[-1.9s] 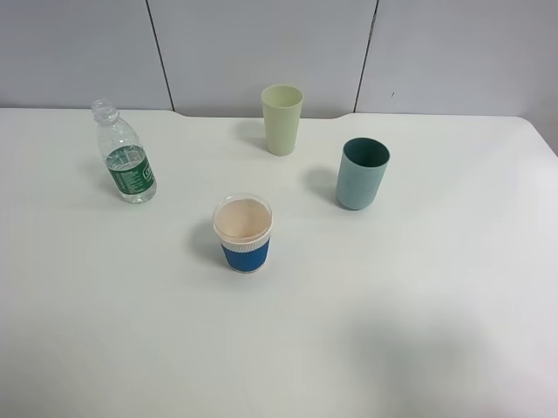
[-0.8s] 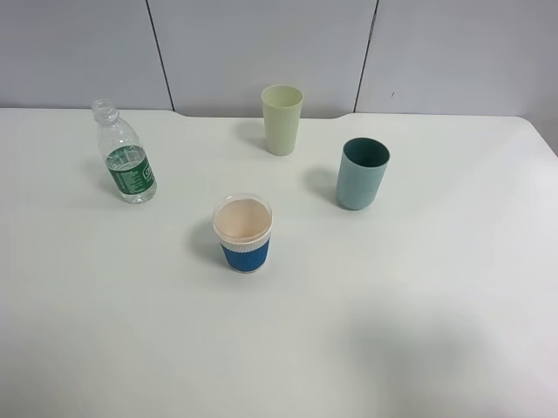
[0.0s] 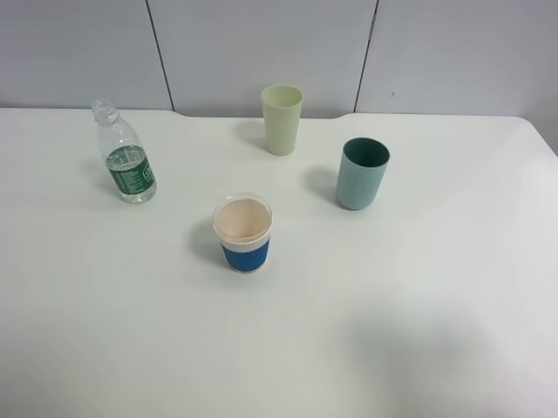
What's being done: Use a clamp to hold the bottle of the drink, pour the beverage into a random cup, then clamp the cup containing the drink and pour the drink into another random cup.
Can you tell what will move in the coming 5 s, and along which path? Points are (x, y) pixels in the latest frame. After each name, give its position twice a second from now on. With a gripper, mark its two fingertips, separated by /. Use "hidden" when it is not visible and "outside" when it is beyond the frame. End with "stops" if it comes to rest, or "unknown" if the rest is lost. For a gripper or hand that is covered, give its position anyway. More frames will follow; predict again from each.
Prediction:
black robot gripper: outside outside outside outside outside outside outside (6, 193)/(0, 157) (76, 228)/(23, 200) (127, 227)/(54, 180) (134, 208)/(58, 171)

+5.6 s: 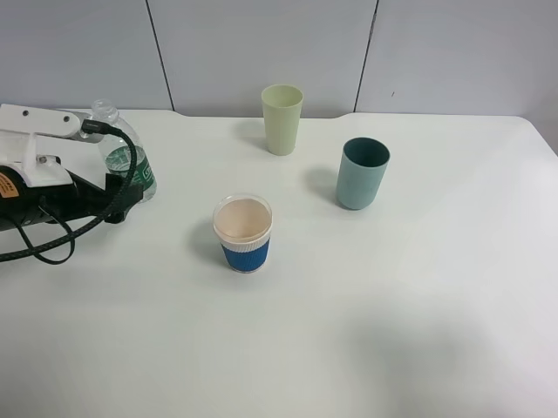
clear plastic bottle with green label: (126, 156) (126, 156) (126, 156) (128, 155) (131, 155) (125, 145) (96, 110) (103, 90) (150, 134) (172, 156) (186, 169)
black robot gripper: (143, 188)/(63, 162) (165, 181)/(93, 164) (145, 176)/(85, 163) (152, 175)/(99, 161) (158, 174)/(112, 160) (159, 165)/(116, 151) (137, 132)/(85, 123) (146, 119)/(83, 112) (167, 165)/(118, 143) (182, 184)/(132, 123) (190, 211)/(165, 140)

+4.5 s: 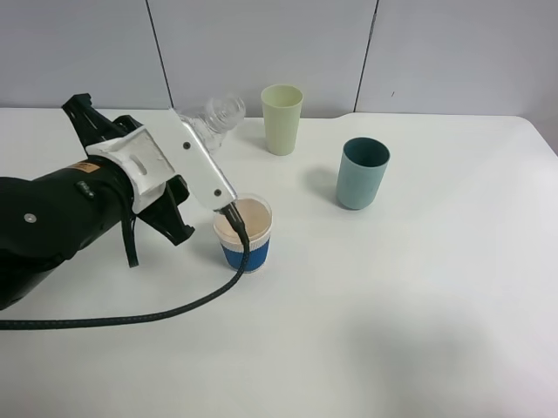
clear plastic bottle with green label: (173, 157) (186, 169) (192, 177) (185, 168) (180, 162) (175, 157) (169, 151) (165, 148) (163, 147) (159, 144) (158, 144)
black robot gripper: (183, 185)/(133, 122) (190, 212)/(166, 141) (183, 212)/(177, 146) (170, 201)/(173, 138) (159, 193)/(171, 133) (152, 184)/(166, 128) (145, 177)/(161, 122) (142, 174)/(158, 120) (140, 172)/(156, 118) (137, 169)/(154, 115) (134, 168)/(154, 115)

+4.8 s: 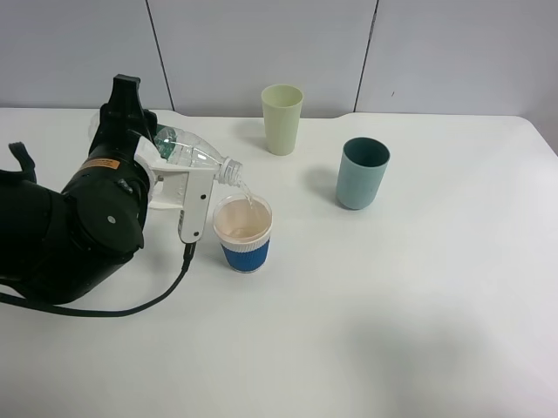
clear plastic bottle with green label: (158, 143) (158, 145) (158, 146) (159, 147) (165, 145) (171, 141) (184, 136) (170, 113) (156, 89) (113, 69) (90, 88)
black robot gripper: (135, 168)/(153, 114) (133, 168)/(155, 116) (131, 167)/(159, 118) (129, 165)/(163, 119) (134, 160)/(173, 118) (143, 155)/(184, 119) (155, 145)/(201, 115) (155, 133)/(156, 92) (155, 122)/(112, 69) (142, 94)/(72, 66) (136, 105)/(70, 97)

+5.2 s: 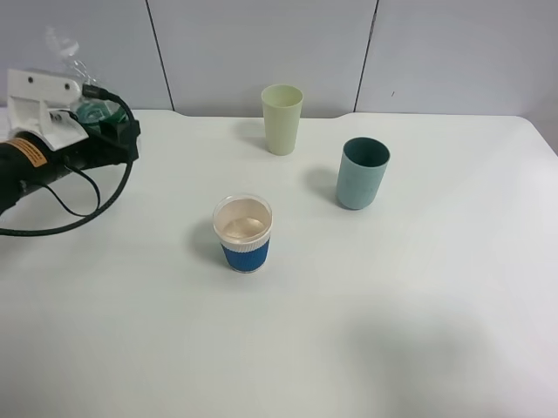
clear plastic bottle with green label: (93, 107) (127, 138) (144, 158) (146, 165) (146, 170) stops
black robot gripper: (139, 125)/(80, 115) (163, 157)/(114, 144) (176, 178)/(131, 164) (182, 184)/(127, 166) (181, 184)/(110, 161) (160, 179)/(90, 157) (117, 160)/(46, 153) (39, 76)/(5, 66) outside outside outside

